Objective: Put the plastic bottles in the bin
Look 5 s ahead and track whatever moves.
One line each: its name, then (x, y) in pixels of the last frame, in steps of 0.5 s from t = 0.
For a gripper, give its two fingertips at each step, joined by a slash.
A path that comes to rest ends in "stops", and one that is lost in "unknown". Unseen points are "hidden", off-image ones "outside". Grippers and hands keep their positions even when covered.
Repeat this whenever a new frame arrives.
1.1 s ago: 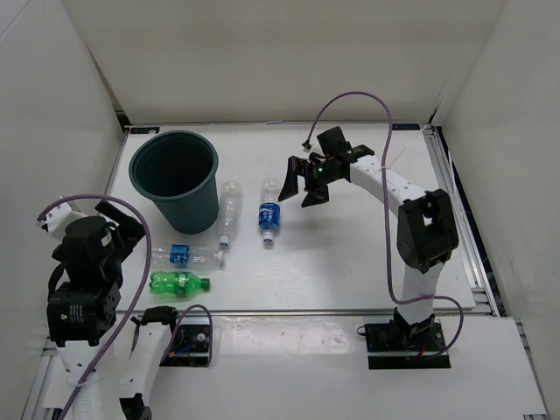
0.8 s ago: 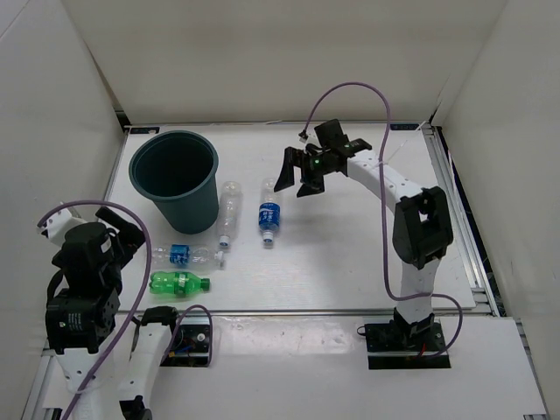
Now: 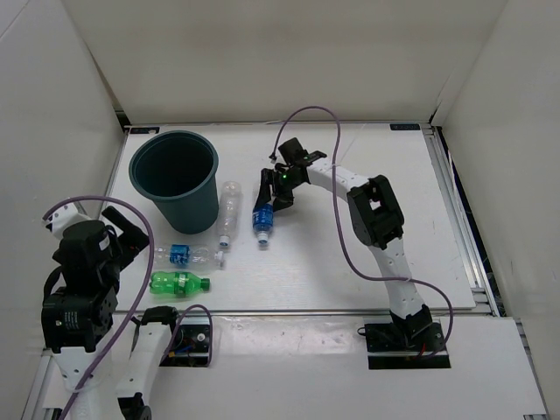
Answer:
clear bottle with dark blue label: (264, 212) (252, 170) (195, 130) (187, 176) (194, 180) stops
green plastic bottle: (178, 283) (178, 283) (178, 283) (178, 283) (178, 285) (171, 277) (152, 230) (142, 164) (174, 179) hidden hidden
robot's left gripper: (106, 253)/(137, 227) (127, 257)/(149, 227) (139, 258)/(162, 230) (152, 269)/(171, 239) (180, 291)/(181, 260) (186, 303)/(187, 281) (142, 240)/(142, 212) (136, 158)/(154, 138) (96, 168)/(121, 135) (119, 242)/(139, 209) (131, 251)/(149, 220)
robot's right gripper: (257, 208)/(270, 211) (251, 140)/(263, 145) (181, 132)/(195, 126) (180, 134)/(210, 119) (232, 145)/(266, 122) (256, 181)/(288, 160) (261, 180)/(296, 159) (262, 179)/(296, 157) (288, 168)/(322, 164) (248, 189)/(268, 199) (225, 202)/(242, 214)

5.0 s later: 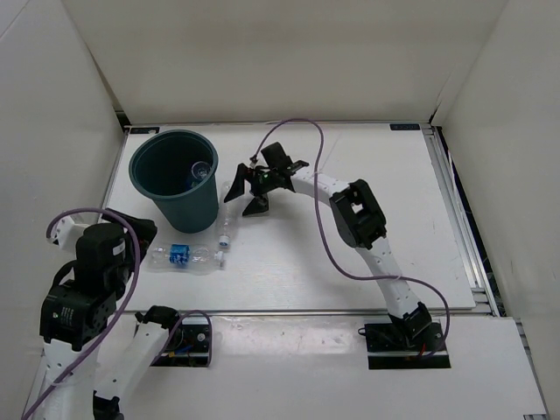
clear unlabelled bottle: (228, 213) (229, 220) (246, 147) (196, 109) (171, 165) (165, 185) stops
clear bottle with light blue label: (185, 256) (185, 256) (185, 256) (185, 256) (185, 256) (185, 256) (183, 256) (161, 239) (150, 204) (171, 173) (177, 181)
robot's left gripper: (131, 251)/(149, 220) (137, 253)/(156, 223) (151, 276)/(162, 244) (154, 269)/(173, 240) (162, 271)/(182, 242) (177, 283)/(181, 252) (173, 264)/(173, 246) (159, 249)/(157, 229) (106, 172)/(116, 152) (123, 142)/(150, 119) (81, 175)/(114, 147)
robot's right gripper: (225, 202)/(242, 214) (230, 210)/(237, 216) (261, 159)/(270, 164) (183, 108)/(194, 103) (179, 151)/(205, 134) (226, 118)/(260, 95) (245, 154)/(277, 130) (258, 154)/(292, 135) (277, 140)/(312, 125) (294, 146)/(330, 132) (313, 157)/(344, 160)

